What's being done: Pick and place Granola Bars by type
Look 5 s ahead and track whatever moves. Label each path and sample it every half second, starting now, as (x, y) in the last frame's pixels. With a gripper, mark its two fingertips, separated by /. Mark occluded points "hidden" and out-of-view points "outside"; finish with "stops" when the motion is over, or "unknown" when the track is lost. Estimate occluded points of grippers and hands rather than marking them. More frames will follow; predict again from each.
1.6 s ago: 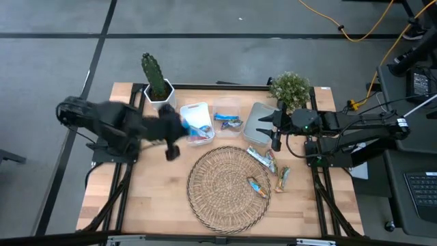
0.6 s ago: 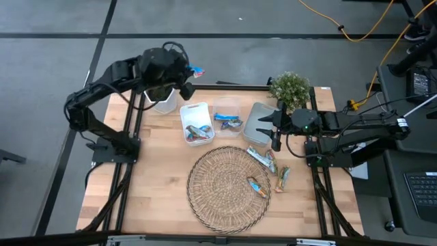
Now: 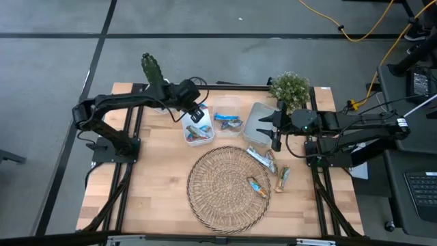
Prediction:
orange and blue granola bar: (282, 179) (282, 179) (282, 179) (282, 179) (282, 179) (282, 179) (282, 179) (282, 179) (282, 179) (279, 178) (267, 139)
robot's left gripper: (198, 106)/(199, 107) (197, 109)/(198, 110) (200, 106)/(203, 110) (193, 91)/(195, 97) (190, 95)/(193, 100) stops
robot's right gripper: (257, 129)/(259, 121) (257, 129)/(259, 121) (257, 129)/(259, 121) (265, 135)/(266, 126) (287, 146)/(292, 142) (285, 169)/(292, 167) (280, 177)/(291, 177) (278, 177)/(288, 177) (282, 178)/(283, 178) (280, 176)/(280, 176) (264, 137)/(265, 137)

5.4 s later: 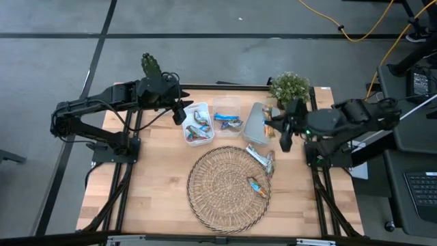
orange and blue granola bar: (268, 122) (270, 93) (264, 113) (259, 124) stops
robot's left gripper: (190, 95)/(193, 101) (189, 94)/(192, 100) (189, 94)/(192, 100) (192, 97)/(195, 103) (193, 97)/(196, 104) (193, 98)/(195, 104) (192, 100)/(194, 107) (191, 107)/(193, 113) stops
robot's right gripper: (266, 121)/(266, 120) (269, 93)/(270, 93) (263, 118)/(263, 118) (259, 121)/(260, 120) (269, 144)/(272, 141) (267, 166)/(271, 164) (257, 187)/(266, 179) (252, 191)/(260, 183) (256, 189)/(257, 187) (263, 158)/(263, 158) (276, 121)/(277, 121)

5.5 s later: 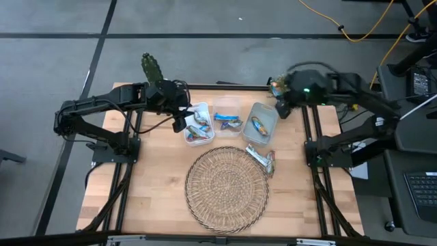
orange and blue granola bar: (275, 89) (268, 109) (263, 123) stops
red and silver granola bar: (270, 163) (270, 163) (270, 163) (270, 163) (270, 163) (270, 163) (271, 163) (272, 163) (272, 163) (277, 170) (275, 156)
robot's right gripper: (277, 98)/(277, 98) (265, 123)/(265, 123) (262, 122)/(264, 120) (271, 132)/(276, 129) (279, 153)/(284, 151) (272, 165)/(280, 162) (269, 170)/(280, 169) (268, 169)/(277, 168) (273, 168)/(277, 168) (276, 176)/(277, 175) (284, 169)/(285, 168)

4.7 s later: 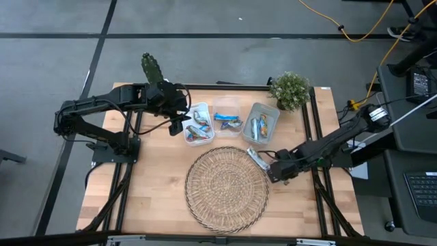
red and silver granola bar: (279, 172) (272, 146) (264, 112) (237, 103) (202, 107) (197, 120) (195, 124) stops
robot's left gripper: (189, 111)/(191, 118) (189, 111)/(191, 118) (190, 111)/(191, 117) (190, 101)/(192, 107) (178, 91)/(180, 97) (175, 87)/(178, 94) (177, 88)/(179, 94) stops
robot's right gripper: (282, 178)/(283, 177) (273, 152)/(274, 151) (272, 123)/(273, 122) (230, 88)/(230, 86) (208, 111)/(208, 110) (204, 124)/(205, 123) (201, 123)/(202, 119) (216, 120)/(218, 111) (266, 106)/(270, 99) (277, 120)/(281, 114) (265, 151)/(268, 146)

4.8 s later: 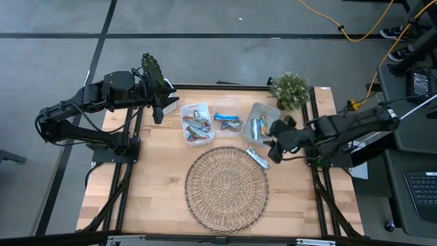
silver granola bar: (258, 158) (258, 158) (258, 158) (258, 157) (257, 157) (264, 133) (279, 96) (284, 84) (268, 108) (260, 122) (260, 123)
robot's left gripper: (177, 91)/(179, 97) (176, 90)/(179, 97) (178, 92)/(181, 98) (180, 93)/(182, 99) (180, 93)/(182, 99) (180, 93)/(182, 99) (180, 93)/(182, 100) (182, 97)/(183, 104) (182, 98)/(184, 104) (182, 97)/(184, 104) (157, 94)/(160, 100)
robot's right gripper: (264, 142)/(267, 136) (268, 157)/(271, 153) (262, 163)/(269, 156) (262, 163)/(267, 157) (266, 165)/(267, 164) (267, 132)/(268, 131) (283, 100)/(284, 99) (281, 98)/(282, 97) (266, 120)/(267, 119) (261, 124)/(266, 122) (274, 93)/(279, 87)

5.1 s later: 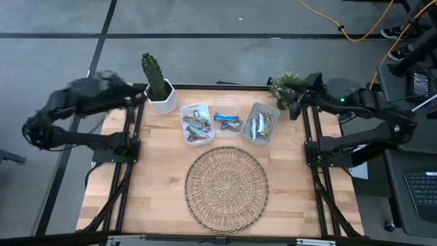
robot's left gripper: (149, 91)/(152, 97) (148, 105)/(148, 111) (169, 122)/(168, 127) (176, 130)/(176, 135) stops
robot's right gripper: (279, 91)/(284, 85) (278, 94)/(282, 89) (274, 106)/(276, 101) (261, 125)/(262, 119) (268, 135)/(268, 130) (267, 151)/(265, 146) (269, 153)/(267, 148) (276, 150)/(274, 145) stops

